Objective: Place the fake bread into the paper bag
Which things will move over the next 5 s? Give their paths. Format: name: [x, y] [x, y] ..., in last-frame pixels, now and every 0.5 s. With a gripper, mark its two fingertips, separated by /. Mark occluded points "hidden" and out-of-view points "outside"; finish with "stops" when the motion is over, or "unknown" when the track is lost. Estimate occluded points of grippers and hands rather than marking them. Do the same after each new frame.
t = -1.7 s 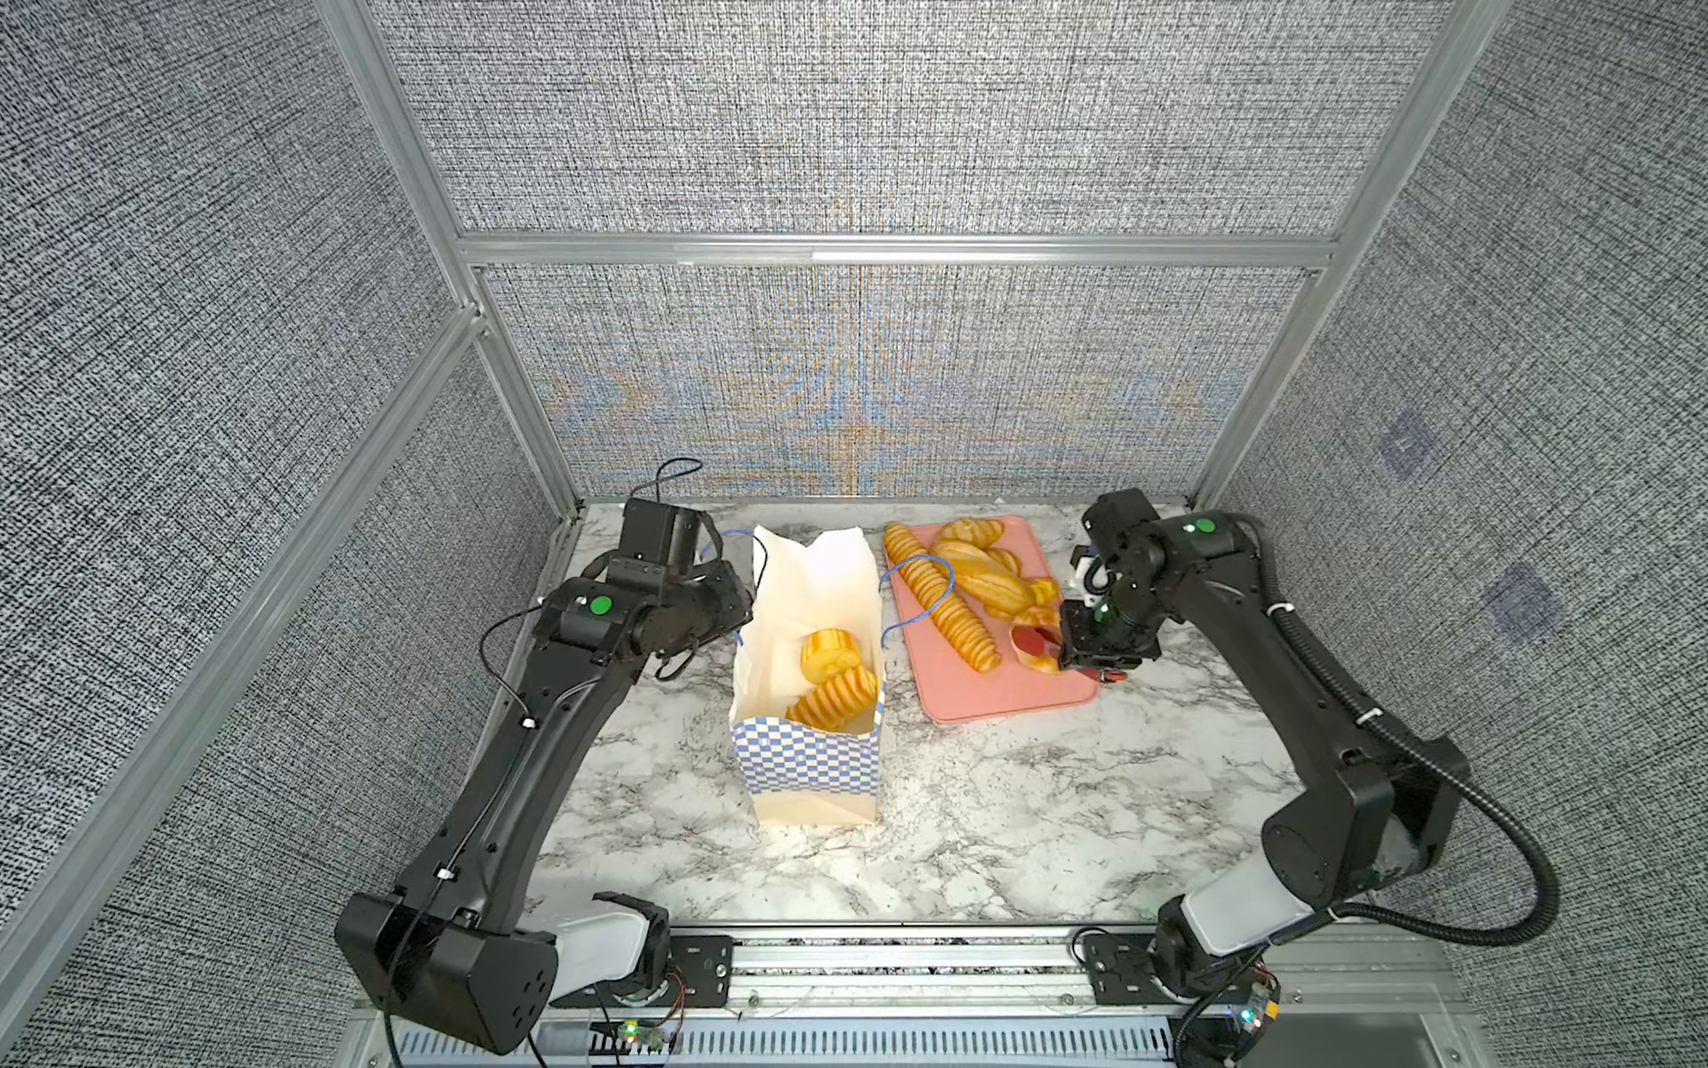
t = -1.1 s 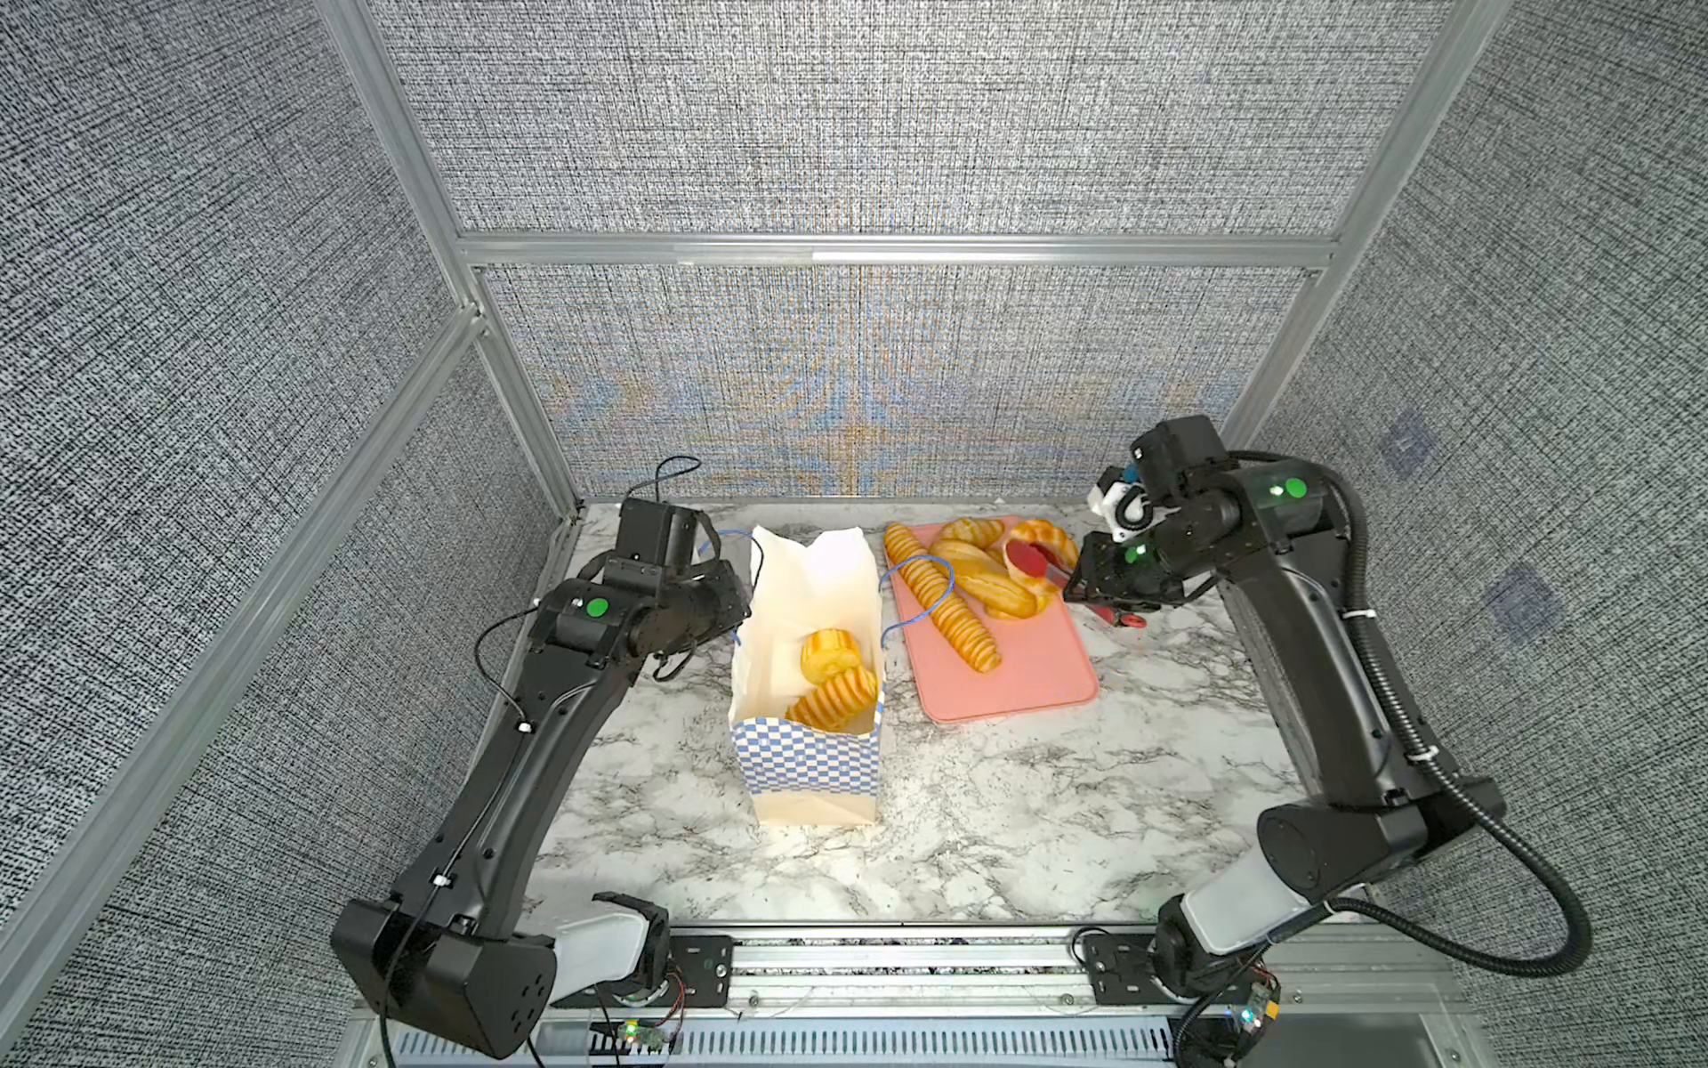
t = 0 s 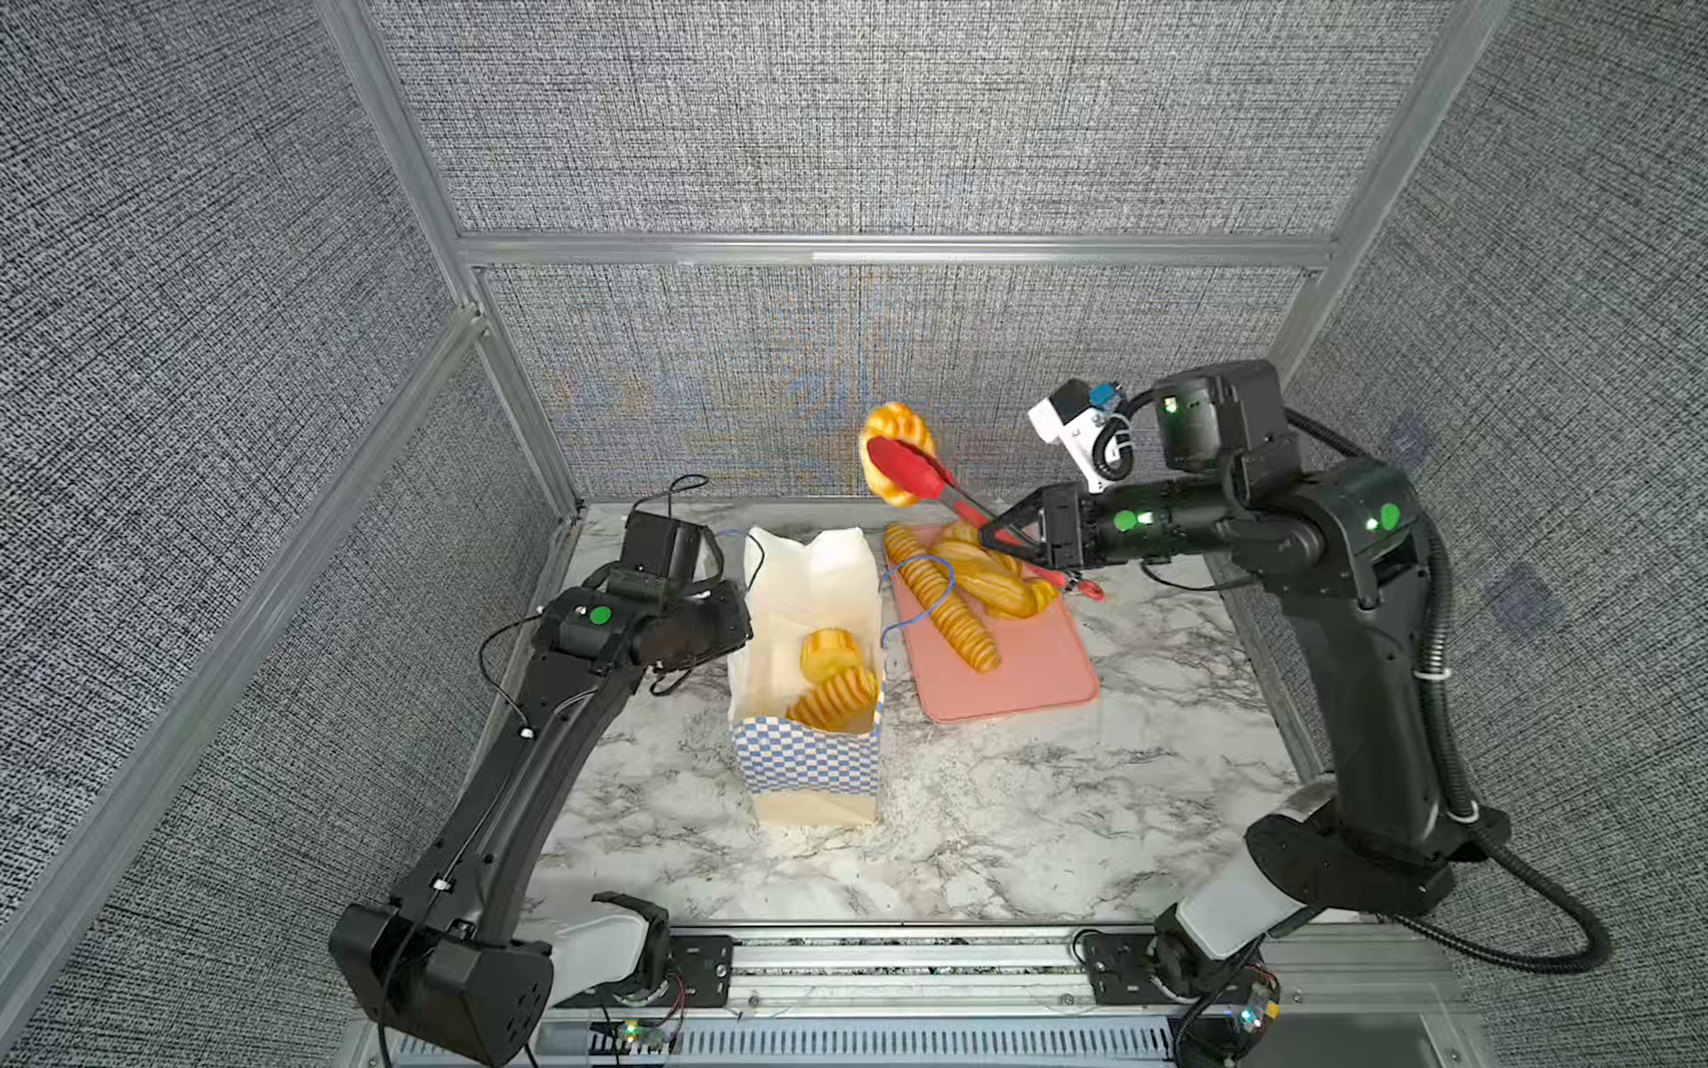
red tongs: [979, 515] [936, 550] [907, 588] [901, 623] [898, 623] [902, 615] [964, 552] [1054, 554] [1083, 592] [1082, 618] [1068, 622]
ring-shaped bread: [897, 454] [850, 499] [822, 544] [822, 584] [821, 617] [832, 687] stops
robot's right gripper: [982, 536]/[998, 536] [928, 566]/[943, 563] [913, 616]/[928, 610] [902, 644]/[923, 635] [897, 649]/[924, 636] [901, 641]/[930, 626] [949, 569]/[979, 563] [1046, 557]/[1072, 572] [1068, 591]/[1089, 613] [1068, 618]/[1088, 642] [1058, 617]/[1078, 644]

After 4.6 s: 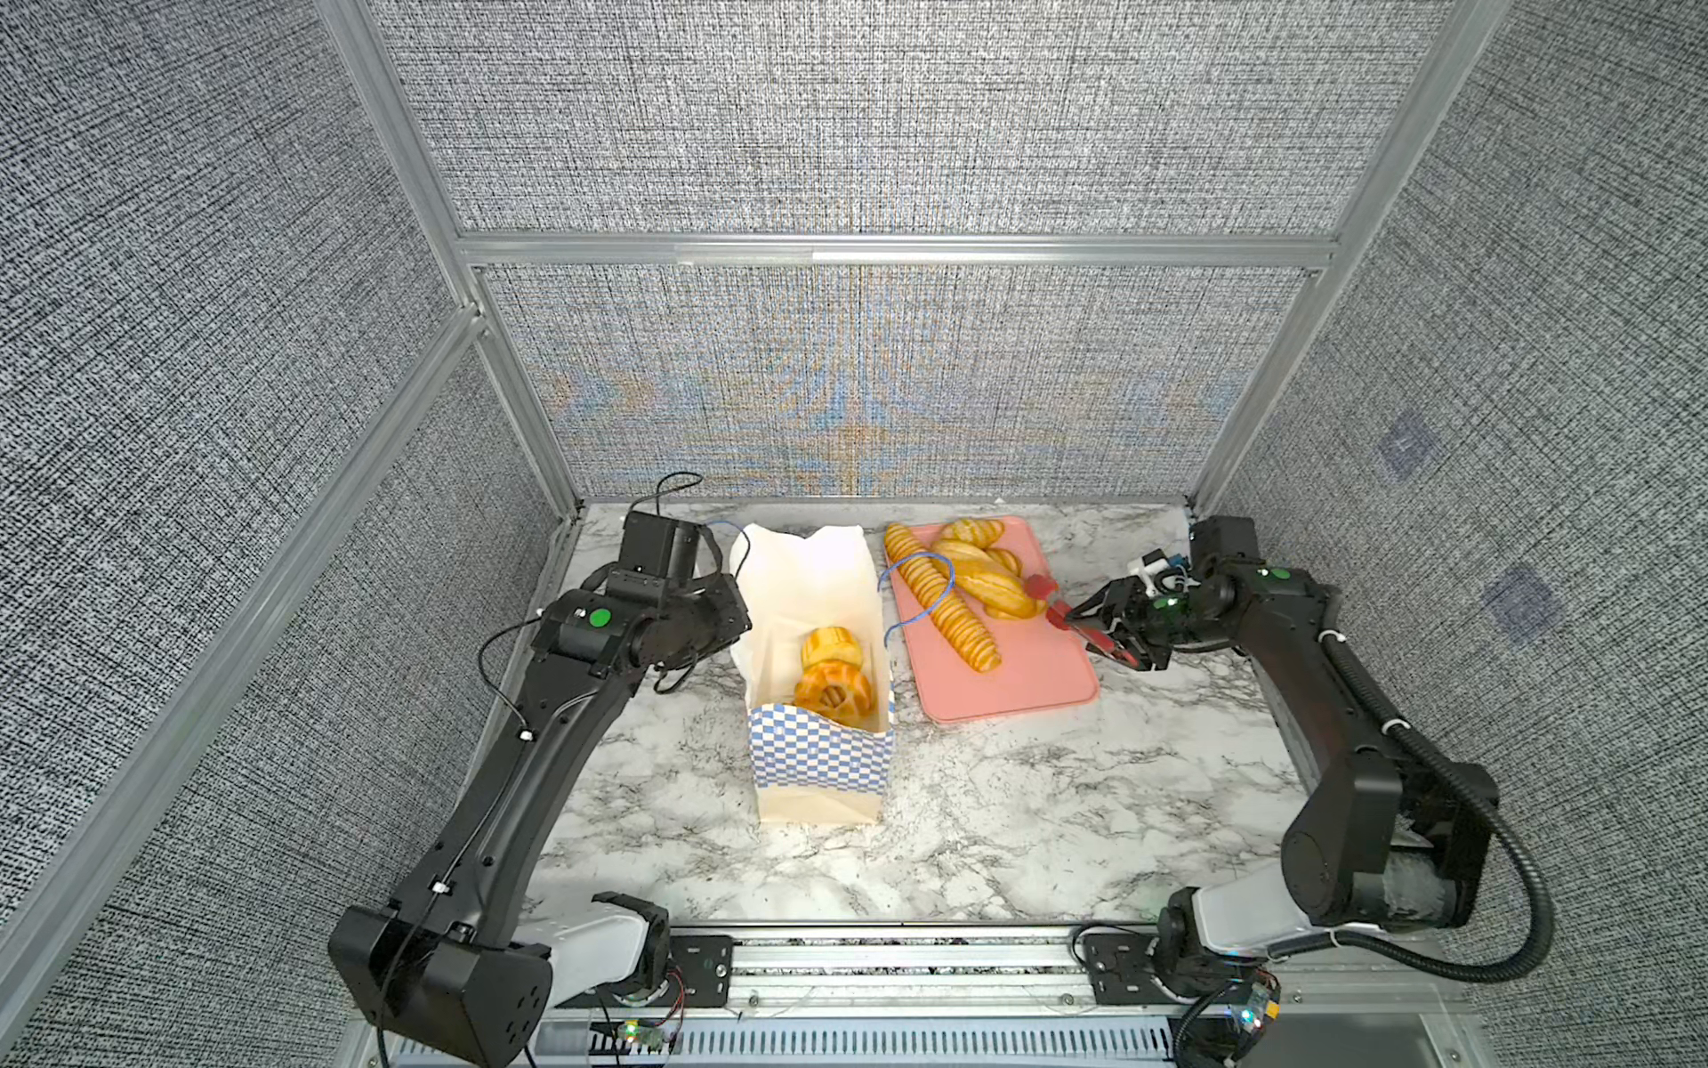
red tongs: [1081, 622] [1065, 622] [1057, 619] [1057, 611] [1067, 609] [1081, 604] [1091, 598] [1099, 581] [1097, 549] [1082, 504] [1023, 466]
oval bread loaf: [985, 577] [985, 577] [985, 574] [987, 561] [990, 558] [998, 568] [1005, 571] [1006, 554] [998, 524] [977, 478] [909, 446]
robot's right gripper: [1066, 619]/[1086, 644] [1056, 618]/[1075, 645] [1047, 619]/[1064, 647] [1048, 615]/[1058, 634] [1064, 620]/[1071, 632] [1077, 617]/[1084, 628] [1088, 612]/[1095, 622] [1095, 596]/[1103, 605] [1096, 563]/[1103, 572] [1081, 519]/[1087, 528] [1028, 480]/[1031, 488]

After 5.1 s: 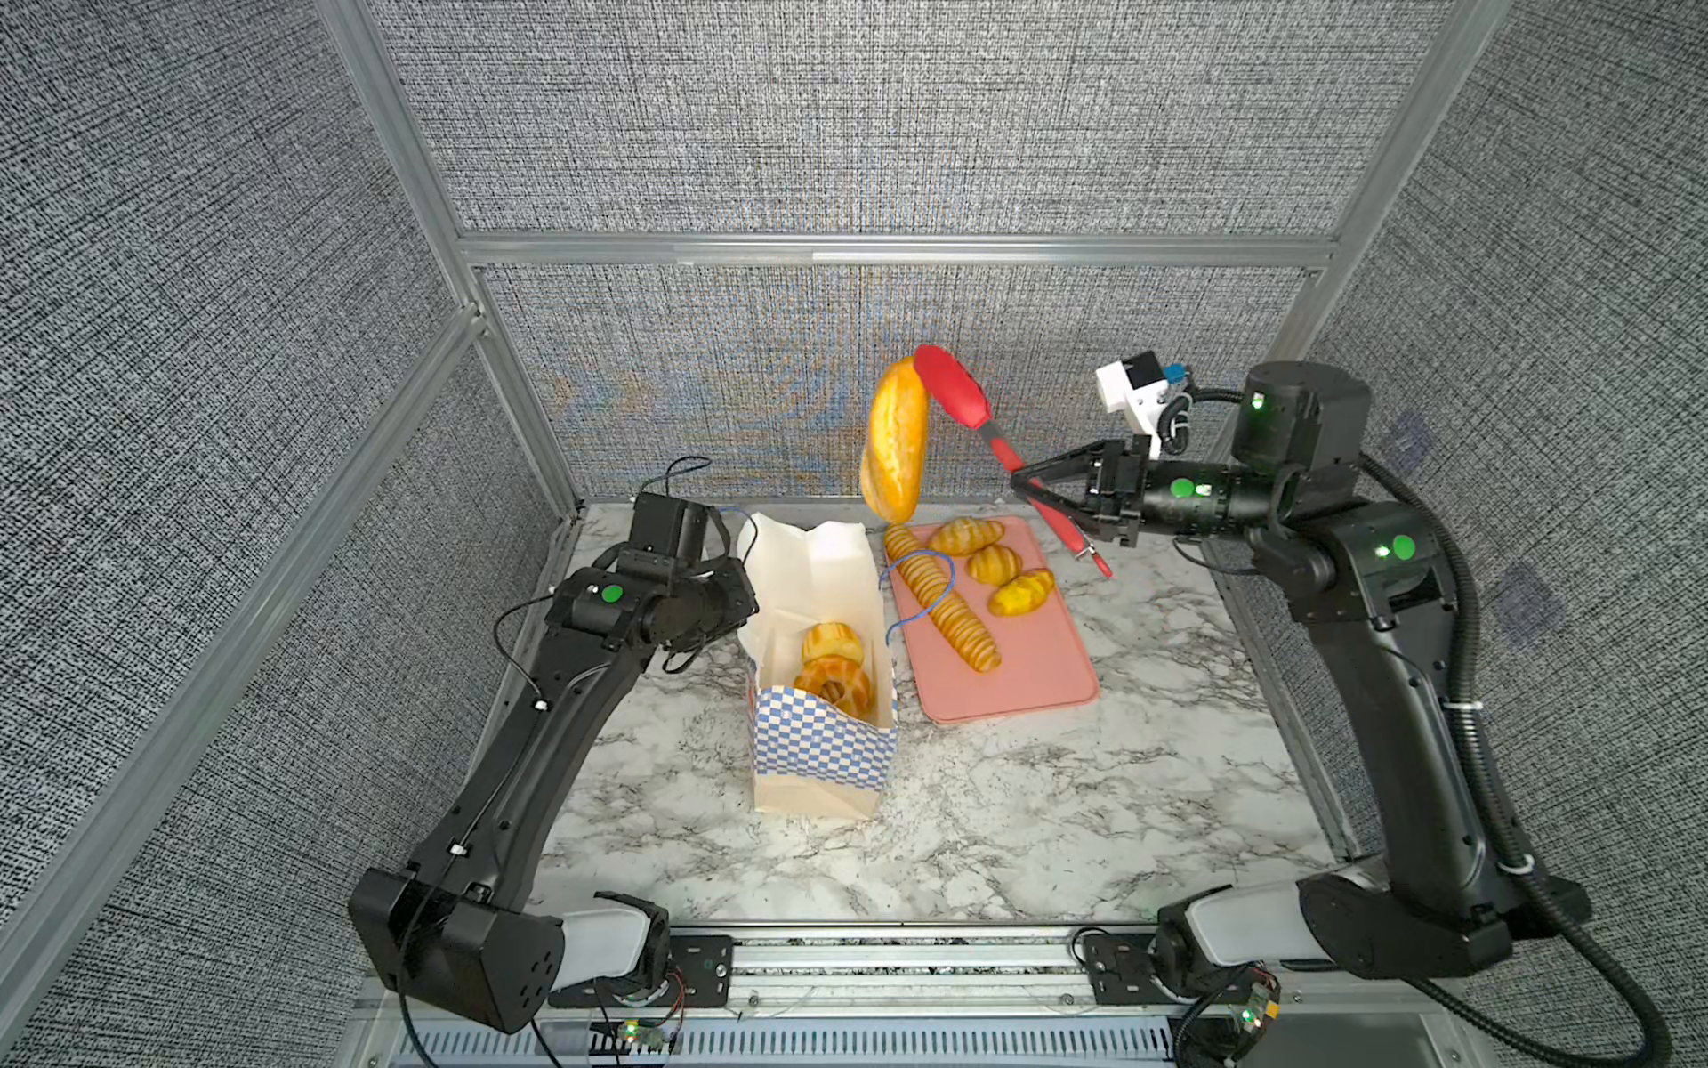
red tongs: [1009, 459] [942, 518] [923, 585] [931, 558] [1046, 521] [1054, 598] [1022, 608] [1000, 609] [989, 605] [980, 604] [974, 606]
oval bread loaf: [894, 441] [835, 510] [811, 649] stops
robot's right gripper: [1013, 480]/[1016, 487] [946, 538]/[951, 544] [922, 602]/[929, 607] [930, 577]/[938, 581] [1036, 536]/[1048, 540] [1048, 615]/[1062, 614] [1014, 631]/[1028, 626] [990, 624]/[1010, 617] [981, 616]/[1008, 606] [970, 618]/[1002, 605] [965, 625]/[998, 612]

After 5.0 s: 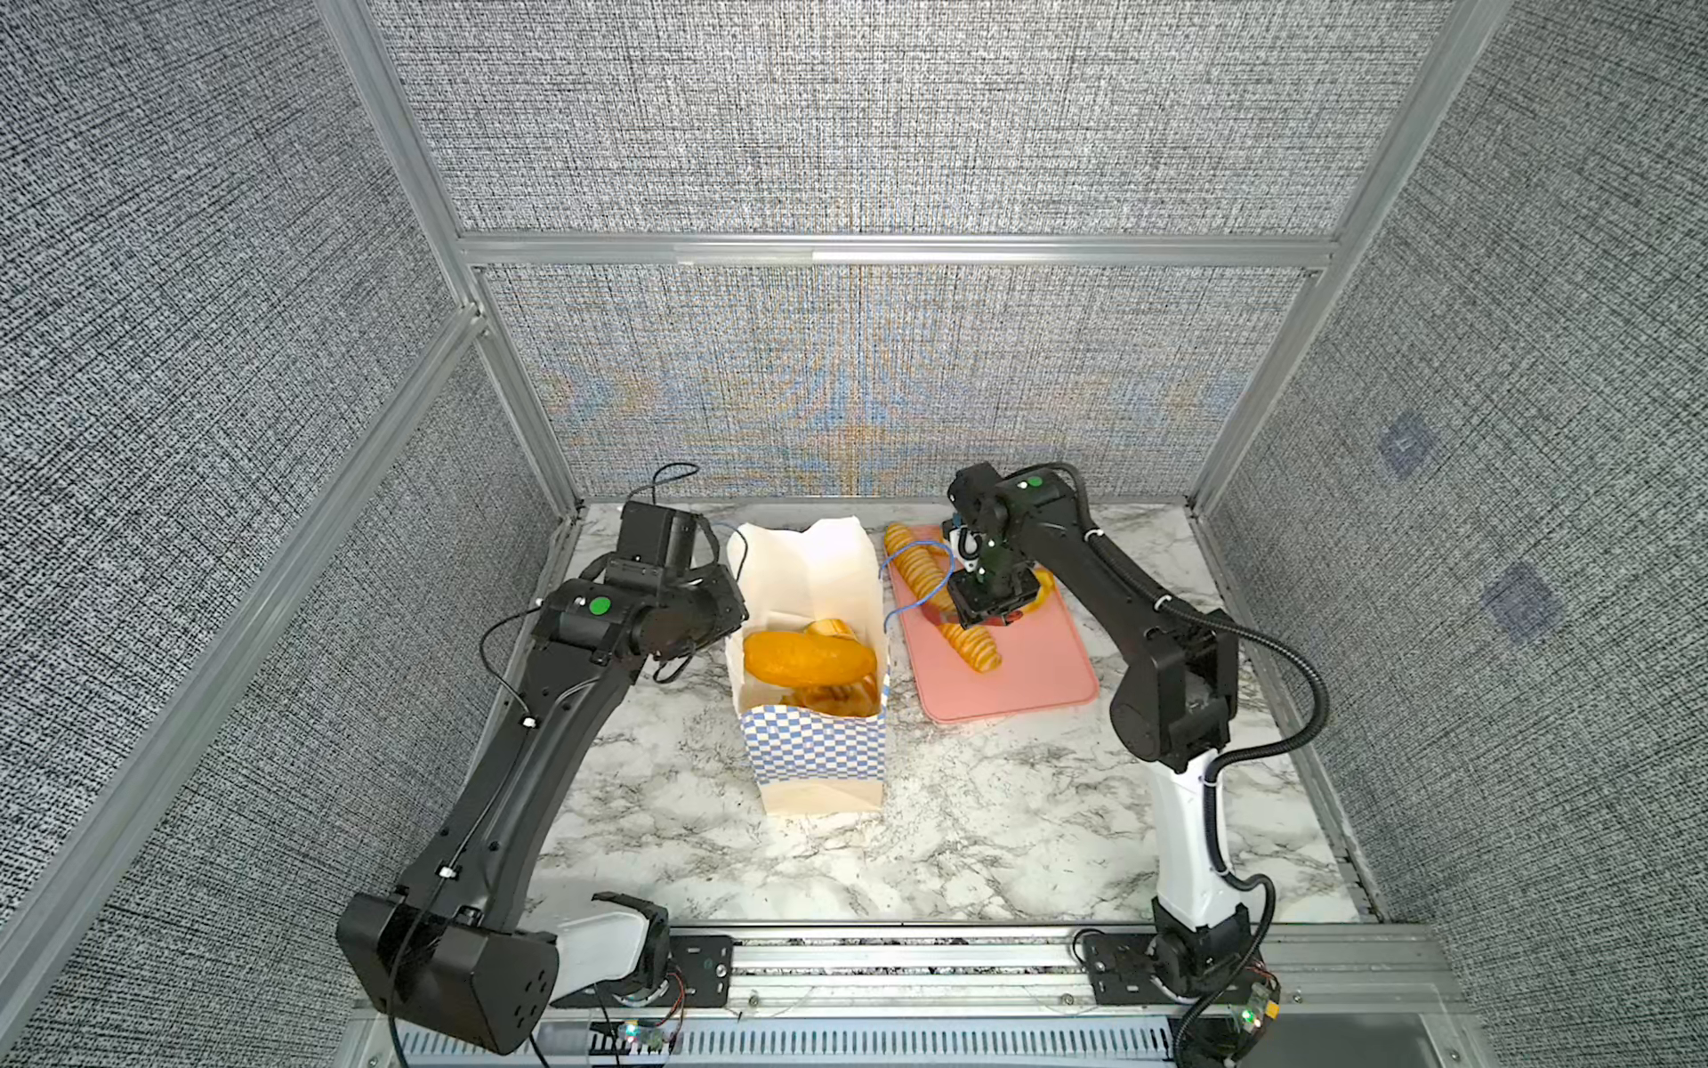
red tongs: [974, 606] [969, 606] [975, 608] [983, 607] [1004, 587] [1013, 552] [992, 507] [951, 490] [903, 538] [883, 603] [883, 641]
long ridged baguette: [942, 598] [942, 598] [945, 600] [947, 599] [958, 570] [957, 516] [924, 442] [868, 403] [815, 451] [796, 527] [798, 573]
robot's right gripper: [965, 625]/[998, 612] [964, 625]/[995, 612] [975, 622]/[996, 614] [988, 618]/[1007, 612] [1004, 602]/[1022, 597] [1020, 565]/[1040, 563] [1007, 517]/[1023, 518] [959, 508]/[974, 509] [908, 557]/[923, 556] [894, 623]/[909, 620] [895, 659]/[912, 654]

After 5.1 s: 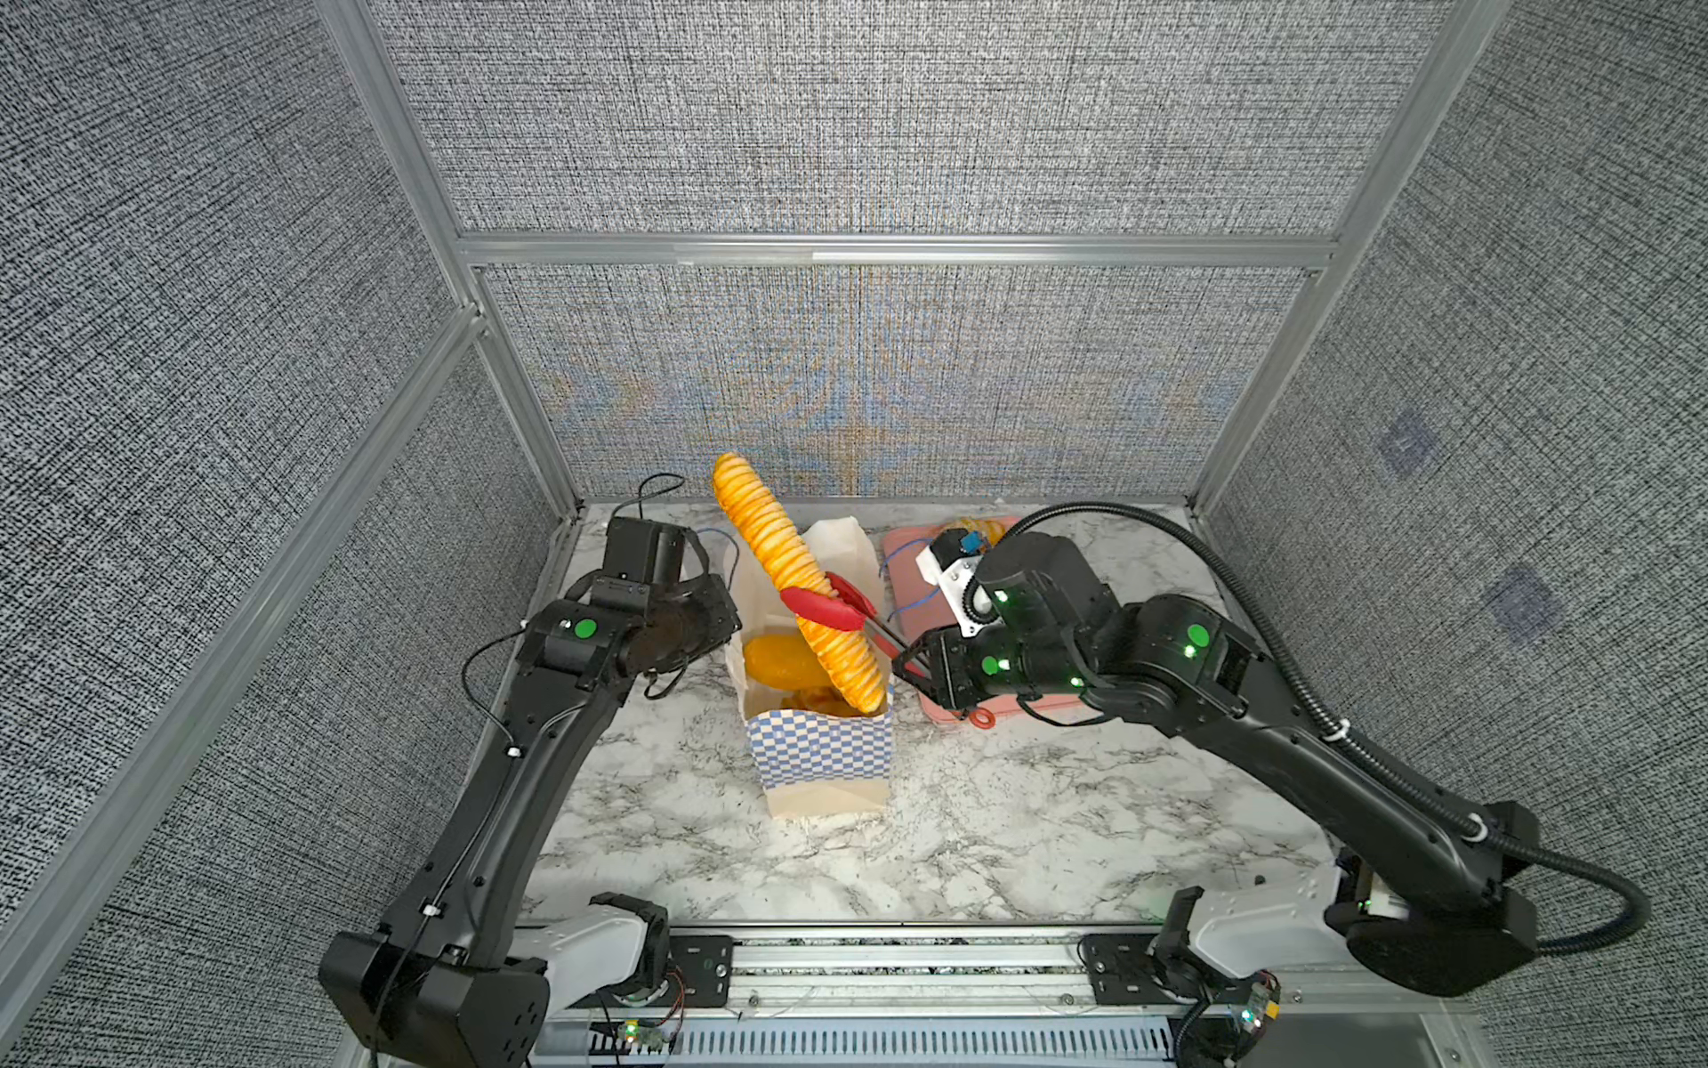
red tongs: [883, 649] [893, 648] [896, 646] [914, 588] [1003, 542] [1064, 573] [1089, 601] [1073, 598] [1062, 592] stops
long ridged baguette: [798, 582] [819, 601] [813, 634] stops
robot's right gripper: [895, 664]/[913, 660] [891, 670]/[925, 661] [886, 673]/[919, 664] [891, 613]/[923, 606] [984, 552]/[1017, 553] [1057, 579]/[1089, 590] [1069, 602]/[1097, 620] [1048, 599]/[1076, 619] [1040, 589]/[1067, 609] [1029, 591]/[1057, 611] [1024, 601]/[1050, 619]

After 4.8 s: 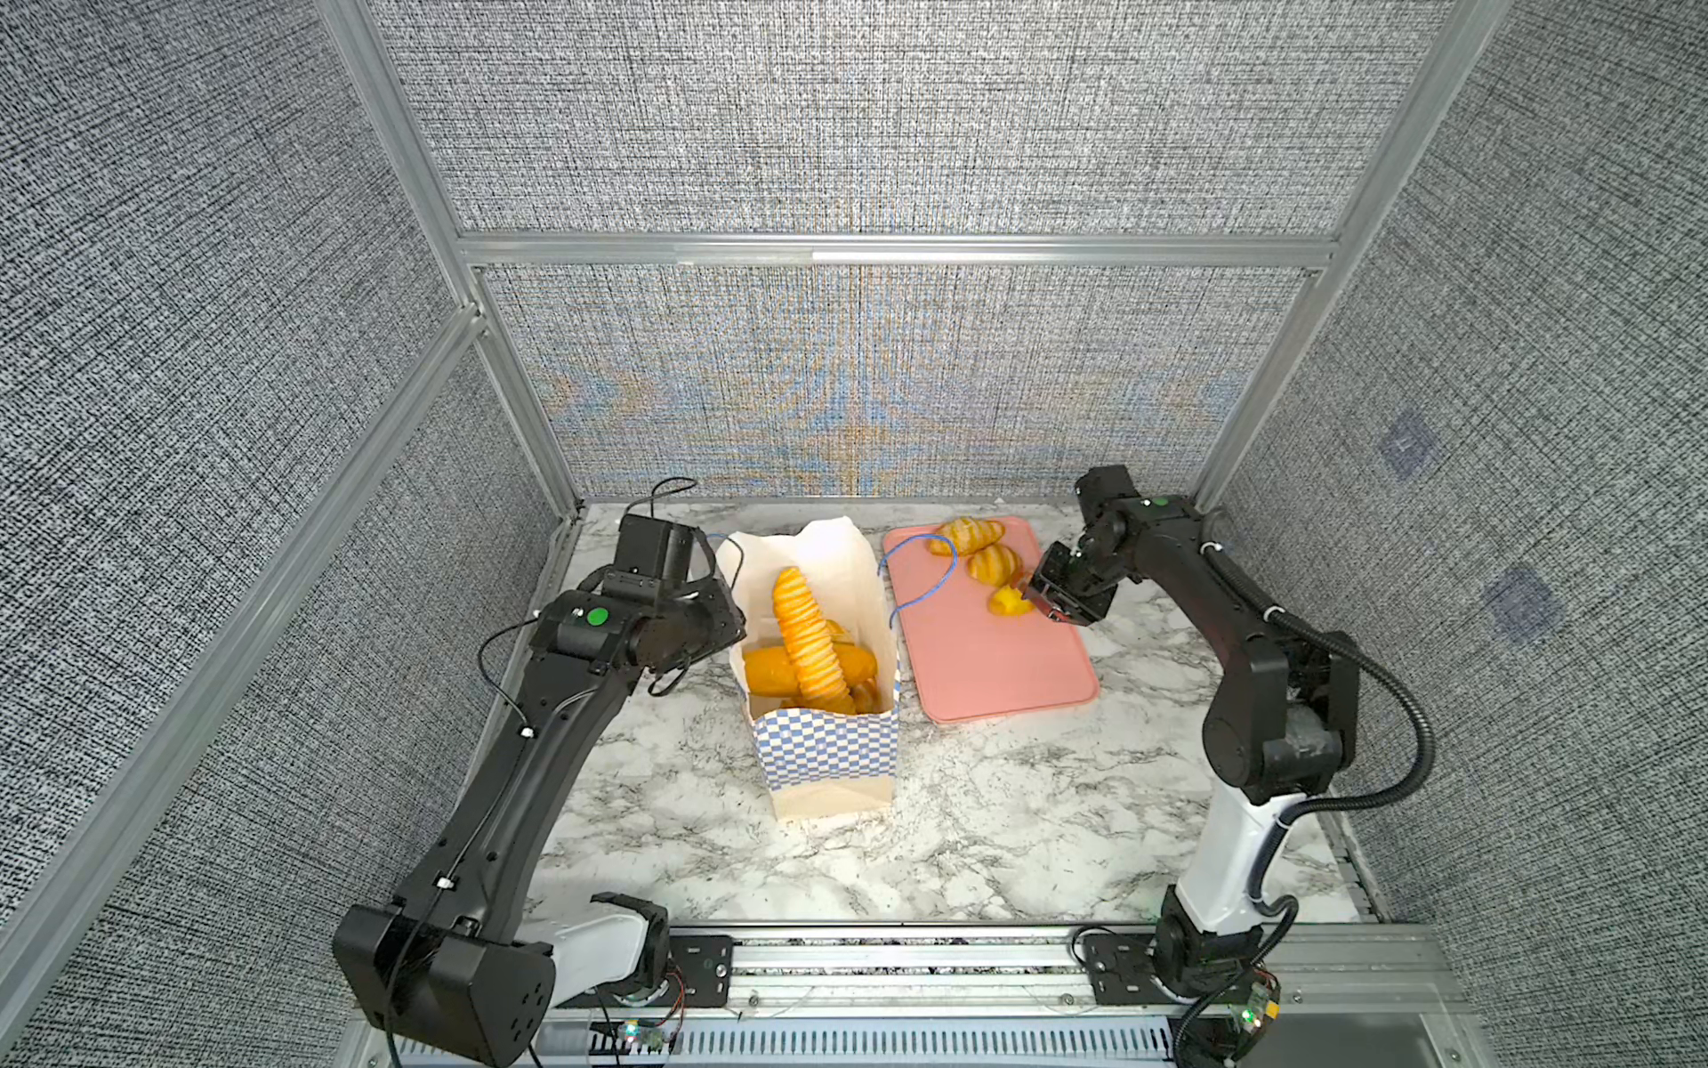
red tongs: [1051, 595] [1054, 598] [1054, 609] [1063, 569] [1045, 525] [984, 508] [928, 537] [927, 590] [929, 601] [932, 594] [939, 562]
small yellow bread roll: [1020, 593] [1014, 595] [1020, 595] [1021, 545] [990, 483] [907, 453] [835, 489] [839, 559] [853, 574] [856, 593] [854, 622]
robot's right gripper: [1025, 597]/[1053, 616] [1031, 603]/[1051, 618] [1043, 614]/[1060, 626] [1062, 591]/[1079, 602] [1051, 532]/[1069, 540] [991, 511]/[1008, 512] [932, 563]/[948, 557] [937, 613]/[956, 602] [935, 625]/[964, 607] [932, 626]/[965, 606] [930, 590]/[963, 572]

